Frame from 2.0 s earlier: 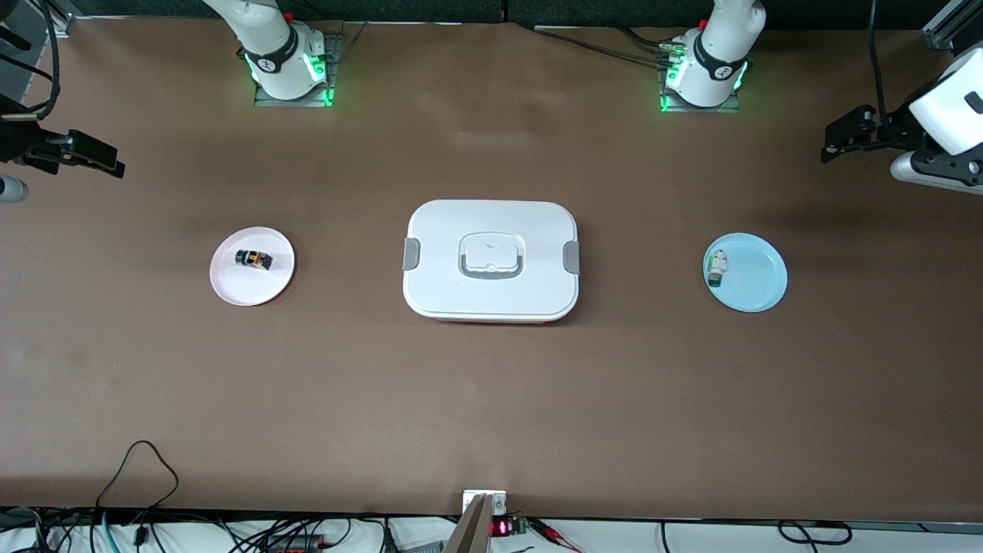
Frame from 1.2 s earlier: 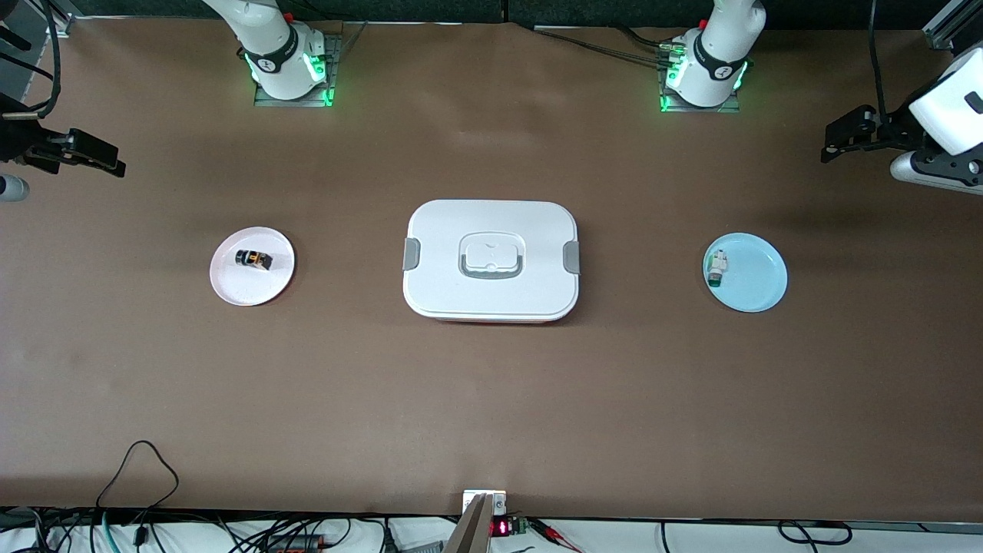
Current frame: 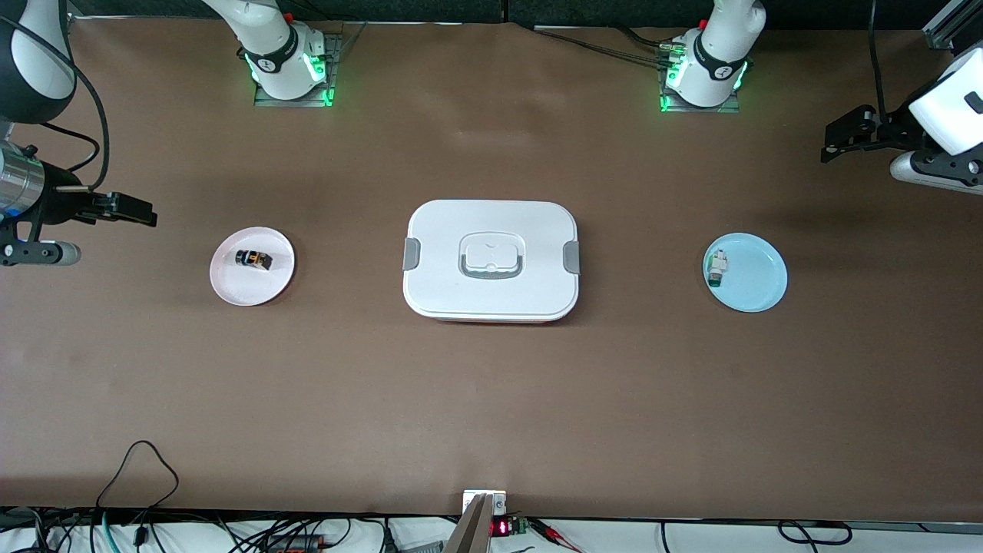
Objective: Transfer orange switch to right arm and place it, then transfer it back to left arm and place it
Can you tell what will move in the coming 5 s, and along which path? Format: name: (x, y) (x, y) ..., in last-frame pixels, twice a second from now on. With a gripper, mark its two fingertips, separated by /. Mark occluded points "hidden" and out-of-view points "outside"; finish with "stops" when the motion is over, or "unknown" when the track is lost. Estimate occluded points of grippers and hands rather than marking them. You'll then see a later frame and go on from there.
robot's right gripper: (96, 219)/(151, 222) (128, 238)/(182, 238) (136, 238)/(187, 241) (166, 250)/(211, 253) (187, 250)/(231, 253) (212, 251)/(253, 252) (219, 252)/(259, 255) (228, 255)/(266, 258) (233, 256)/(270, 260) (236, 257)/(269, 261) (236, 266)/(264, 266)

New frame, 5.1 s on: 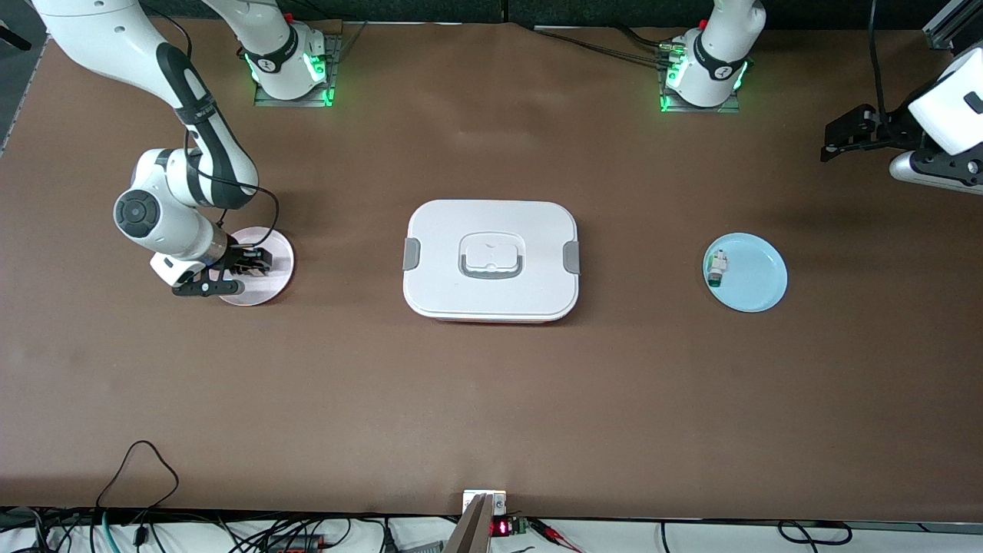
orange and black switch: (253, 260) (236, 255) (214, 244) (216, 231) (250, 221) (313, 217) (379, 216) (445, 218) (486, 219) (526, 220) (528, 220)
robot's left gripper: (823, 156)/(886, 168) (823, 156)/(886, 168) (823, 156)/(886, 168) (823, 156)/(886, 167) (804, 148)/(863, 163) (739, 124)/(788, 148) (658, 119)/(687, 145) (616, 190)/(623, 194) (547, 216)/(546, 209) (529, 213)/(530, 205) (520, 211)/(521, 207)
robot's right gripper: (235, 268)/(264, 267) (213, 266)/(246, 264) (189, 253)/(226, 249) (194, 241)/(232, 226) (244, 235)/(275, 208) (325, 230)/(346, 188) (380, 242)/(387, 192) (456, 246)/(457, 194) (525, 244)/(528, 193) (541, 242)/(545, 193) (540, 243)/(544, 194)

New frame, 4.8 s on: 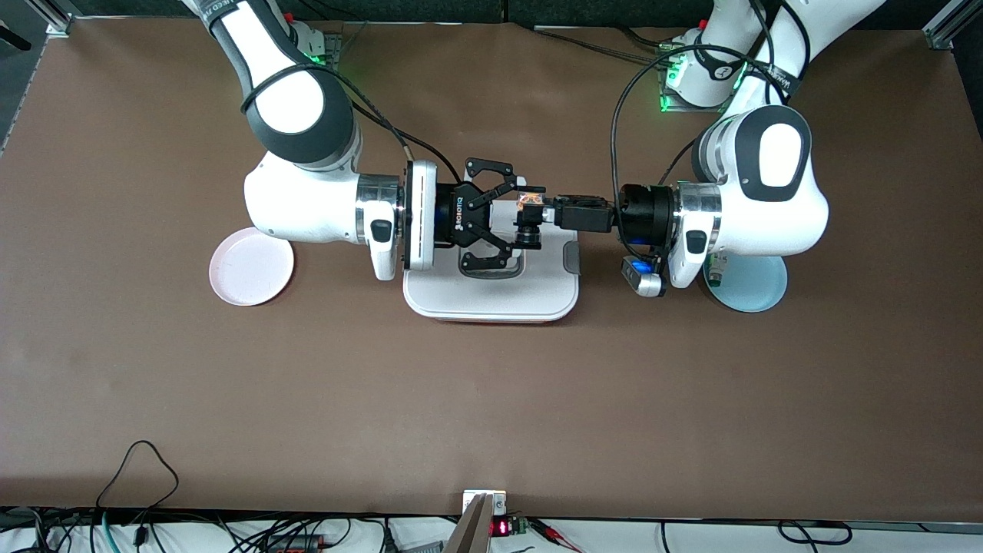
orange and black switch: (528, 220) (528, 220) (528, 220) (528, 220) (560, 208) (618, 202) (695, 215) (742, 245) (759, 263) (755, 271) (754, 273)
robot's left gripper: (523, 212)/(524, 206) (520, 211)/(520, 207) (520, 211)/(520, 207) (520, 211)/(521, 207) (534, 201)/(537, 200) (615, 185)/(623, 194) (702, 201)/(708, 217) (756, 237)/(756, 253) (770, 258)/(770, 273) (764, 263)/(766, 277) (760, 267)/(763, 281)
robot's right gripper: (540, 242)/(544, 193) (539, 243)/(544, 194) (538, 245)/(543, 192) (534, 250)/(539, 184) (482, 270)/(493, 205) (378, 295)/(393, 236) (320, 296)/(342, 260) (273, 251)/(311, 245) (171, 219)/(228, 217) (79, 219)/(138, 226) (60, 209)/(120, 216)

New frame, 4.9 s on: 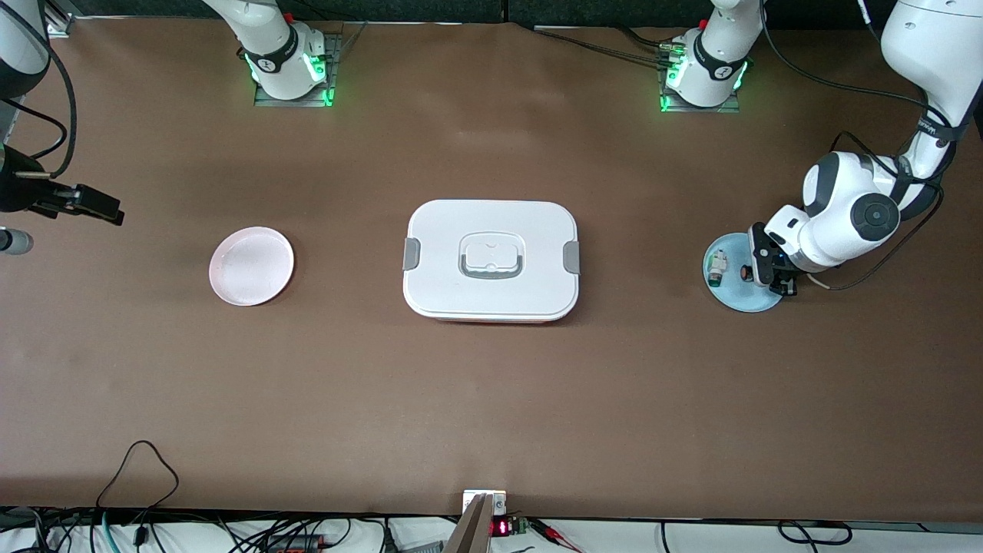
robot's left gripper: (761, 267)/(764, 281) (759, 267)/(761, 280) (759, 266)/(761, 281) (764, 251)/(771, 289) (784, 245)/(798, 285) (803, 218)/(831, 258) (823, 195)/(867, 229) (840, 174)/(901, 195) (818, 164)/(878, 179) (820, 156)/(880, 169) (822, 140)/(883, 153)
robot's right gripper: (58, 213)/(117, 219) (70, 195)/(129, 200) (61, 178)/(122, 182) (65, 179)/(125, 183) (69, 189)/(128, 193) (65, 188)/(124, 193) (64, 188)/(123, 192) stops

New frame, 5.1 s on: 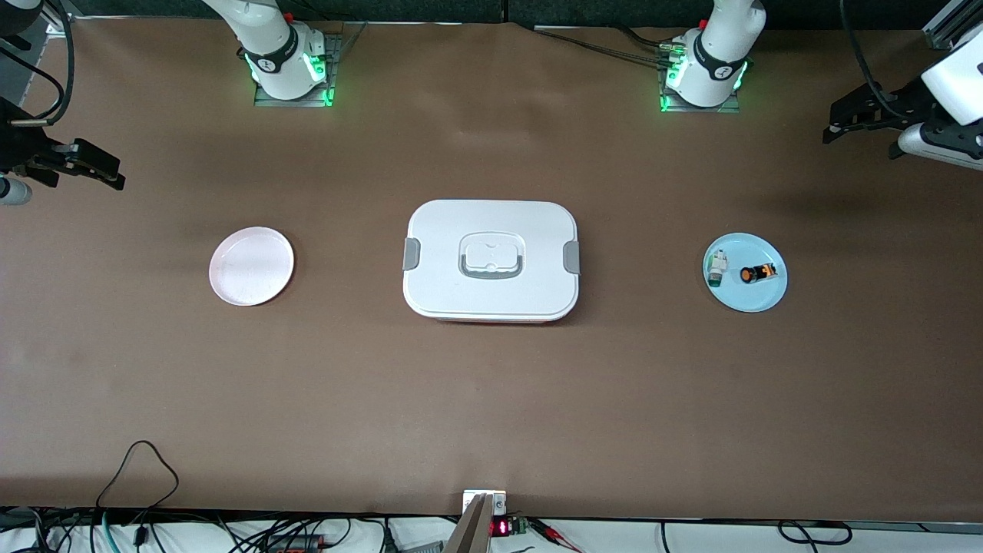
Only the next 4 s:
robot's left gripper: (825, 139)/(885, 153) (843, 147)/(907, 163) (839, 155)/(903, 170) (844, 159)/(909, 169) (852, 177)/(917, 186) (849, 175)/(914, 184) (839, 174)/(904, 183) (828, 172)/(893, 181) (820, 171)/(885, 181)

